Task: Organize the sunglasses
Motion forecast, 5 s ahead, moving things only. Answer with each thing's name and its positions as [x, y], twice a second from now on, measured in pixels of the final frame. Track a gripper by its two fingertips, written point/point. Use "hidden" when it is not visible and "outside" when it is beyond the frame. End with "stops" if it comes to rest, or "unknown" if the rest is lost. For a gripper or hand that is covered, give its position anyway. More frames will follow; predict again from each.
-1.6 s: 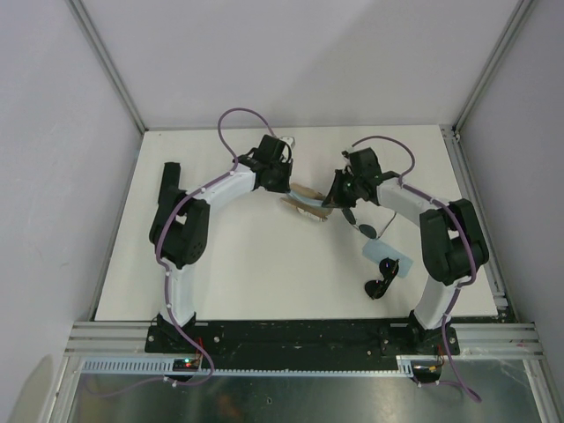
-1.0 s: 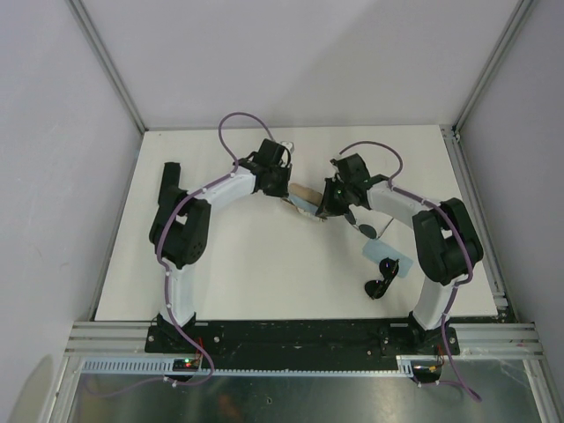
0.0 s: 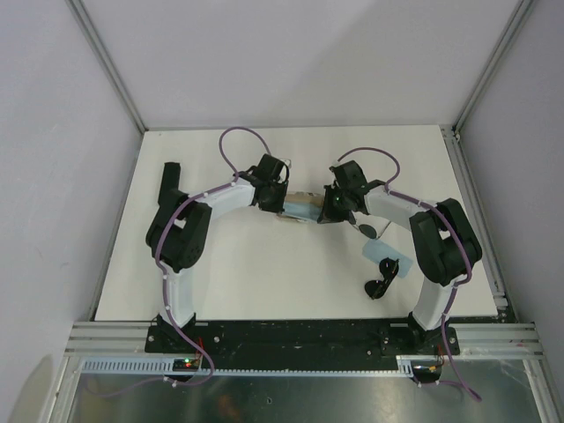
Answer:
patterned glasses case: [300, 207] [301, 206] [301, 205] [301, 205] [301, 206] [300, 205] [303, 208] [306, 210] [312, 211] [316, 209] [321, 211]
light blue cleaning cloth: [301, 211] [302, 210] [302, 209] [305, 210] [302, 211] [303, 211] [309, 210] [313, 211] [318, 212] [317, 212] hidden
robot's left gripper: [281, 212]/[281, 212] [281, 211]/[281, 211] [282, 212]/[282, 212] [282, 210]/[287, 211] [279, 199]/[289, 201] [280, 183]/[294, 184] [294, 197]/[304, 198] [294, 208]/[303, 208] [295, 205]/[304, 205] [293, 196]/[301, 197] [288, 205]/[296, 205]
robot's right gripper: [319, 221]/[319, 221] [322, 219]/[322, 219] [322, 215]/[322, 215] [324, 215]/[324, 215] [325, 216]/[325, 216] [326, 215]/[327, 215] [323, 212]/[331, 213] [324, 204]/[334, 207] [319, 198]/[329, 200] [329, 206]/[333, 206] [330, 218]/[330, 218]

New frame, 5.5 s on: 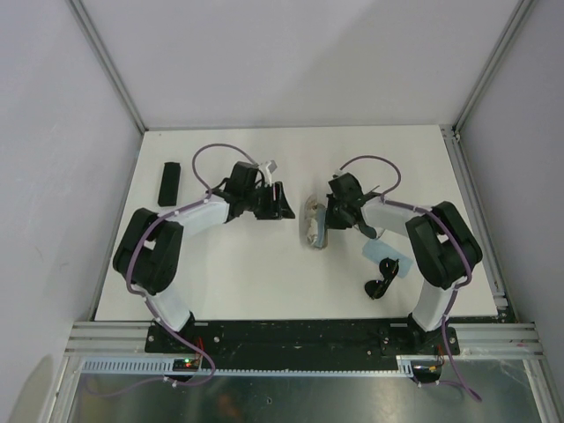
patterned glasses case: [315, 222] [313, 233] [314, 234] [314, 234] [314, 235] [313, 236] [310, 238] [309, 240] [308, 241] [306, 243] [303, 246]
light blue cleaning cloth: [321, 225] [319, 236] [319, 237] [318, 238] [318, 238] [318, 238] [315, 239] [314, 242] [313, 244] [310, 246] [307, 248]
black round-lens sunglasses: [382, 278] [382, 278] [382, 278] [382, 278] [382, 278] [382, 278] [382, 278] [382, 278] [380, 278] [364, 275] [342, 273]
robot's left gripper: [283, 218]/[295, 217] [291, 226]/[306, 218] [302, 229]/[315, 219] [301, 234]/[313, 224] [305, 234]/[314, 227] [303, 234]/[312, 227] [301, 237]/[309, 230] [300, 238]/[309, 232] [300, 240]/[308, 234] [300, 242]/[309, 236] [294, 243]/[303, 238]
robot's right gripper: [326, 226]/[326, 226] [324, 236]/[324, 236] [324, 237]/[324, 237] [323, 237]/[323, 237] [324, 237]/[324, 237] [327, 227]/[331, 227] [366, 229]/[373, 232] [387, 272]/[394, 276] [382, 278]/[390, 282] [377, 273]/[378, 274] [346, 271]/[347, 271]

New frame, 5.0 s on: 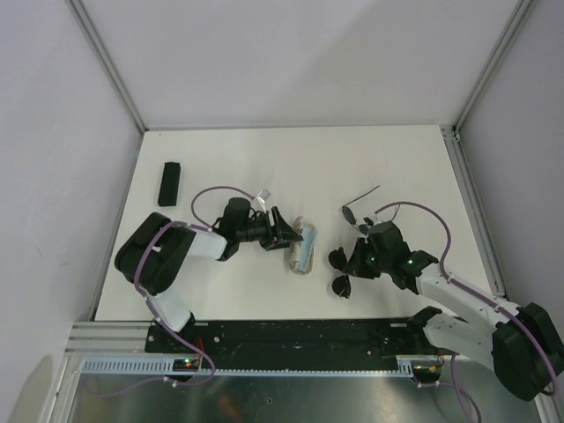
black round-lens sunglasses: [340, 272] [321, 259] [307, 251] [303, 250] [302, 250] [302, 249] [303, 244] hidden hidden hidden hidden
robot's left gripper: [294, 243]/[302, 238] [291, 245]/[299, 240] [290, 245]/[299, 240] [290, 245]/[299, 240] [291, 244]/[299, 239] [290, 243]/[300, 238] [289, 237]/[304, 236] [282, 238]/[308, 243] [281, 234]/[306, 245] [298, 221]/[299, 221] [305, 238]/[305, 238]
robot's right gripper: [344, 270]/[345, 271] [325, 254]/[325, 255] [310, 247]/[310, 247] [304, 249]/[305, 249] [299, 245]/[309, 248] [308, 235]/[322, 241] [323, 243]/[337, 249] [329, 244]/[343, 251] stops

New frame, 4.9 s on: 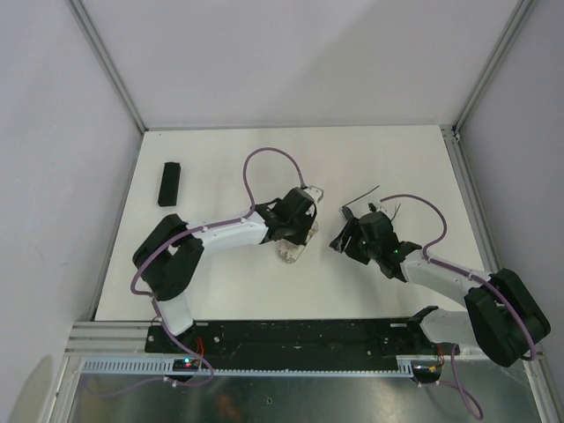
patterned glasses case: [298, 240] [297, 239] [297, 239] [297, 239] [297, 239] [297, 239] [298, 239] [299, 239] [310, 229] stops
robot's left gripper: [305, 238]/[305, 238] [300, 233]/[300, 233] [270, 248]/[270, 248] [266, 228]/[291, 235] [286, 230]/[308, 244] [282, 232]/[295, 239] [285, 250]/[285, 250] [287, 254]/[287, 254] [286, 263]/[286, 263] [295, 232]/[295, 232] [293, 218]/[293, 218]
robot's right gripper: [332, 244]/[346, 251] [332, 246]/[343, 251] [323, 246]/[323, 246] [322, 246]/[322, 246] [329, 244]/[329, 244] [331, 246]/[331, 246] [328, 246]/[328, 246] [326, 245]/[326, 245] [326, 245]/[326, 245] [327, 245]/[327, 245] [323, 231]/[328, 232]

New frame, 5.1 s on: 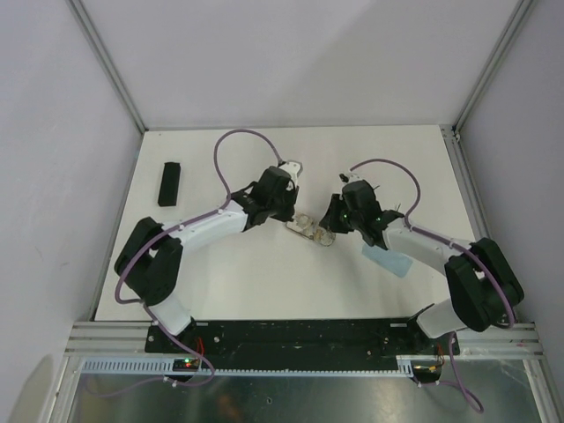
patterned glasses case: [311, 229] [311, 228] [310, 226] [306, 224] [299, 224] [299, 221] [299, 219] stops
black rectangular glasses case: [169, 184] [169, 184] [169, 184] [169, 184] [169, 184] [169, 184] [169, 184] [173, 184] [184, 179] [219, 191] [237, 208]
robot's left gripper: [294, 212]/[294, 212] [297, 221]/[297, 221] [297, 221]/[297, 221] [276, 207]/[276, 207] [251, 200]/[251, 200] [186, 161]/[193, 156] [161, 162]/[184, 149] [163, 190]/[184, 183] [180, 186]/[193, 182] [237, 186]/[251, 185] [231, 214]/[245, 213]
robot's right gripper: [321, 224]/[323, 224] [320, 224]/[320, 224] [327, 221]/[327, 221] [320, 224]/[320, 224] [310, 235]/[311, 235] [310, 234]/[310, 234] [307, 229]/[312, 229] [312, 223]/[319, 223] [307, 236]/[315, 235] [304, 241]/[314, 242] [296, 227]/[307, 228]

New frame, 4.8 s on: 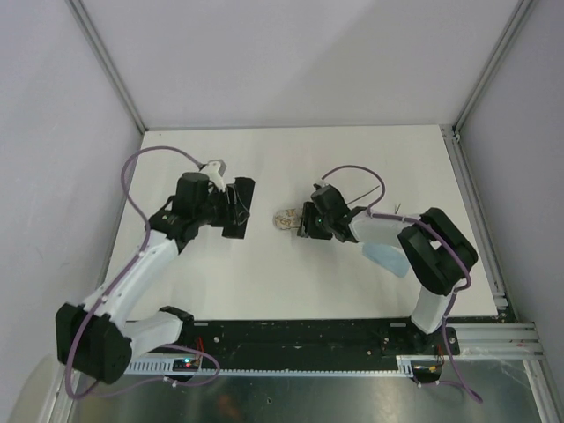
patterned glasses case: [299, 219] [297, 207] [294, 199] [294, 198] [294, 198] [294, 198] [294, 198] [294, 198] [294, 198] [294, 198] hidden
black rectangular glasses case: [239, 208] [235, 210] [241, 222] [276, 246] [287, 258] [287, 258] [287, 258] [284, 259] [281, 260] stops
thin wire-frame sunglasses: [367, 216] [367, 216] [367, 216] [367, 216] [367, 216] [367, 216] [366, 216] [359, 215] [352, 214] [346, 214] [343, 223]
robot's left gripper: [233, 214]/[248, 213] [227, 213]/[242, 213] [236, 226]/[249, 226] [269, 250]/[285, 252] [278, 241]/[300, 244] [280, 236]/[301, 240] [319, 234]/[335, 245] [312, 250]/[327, 258] [294, 232]/[311, 238] [306, 232]/[318, 234] [318, 225]/[323, 226]
robot's right gripper: [299, 234]/[310, 235] [292, 215]/[304, 216] [289, 212]/[305, 213] [323, 216]/[341, 218] [356, 236]/[370, 239] [375, 230]/[392, 238] [391, 218]/[403, 227] [381, 226]/[388, 231] [373, 229]/[373, 229] [360, 227]/[360, 227] [357, 237]/[357, 237]

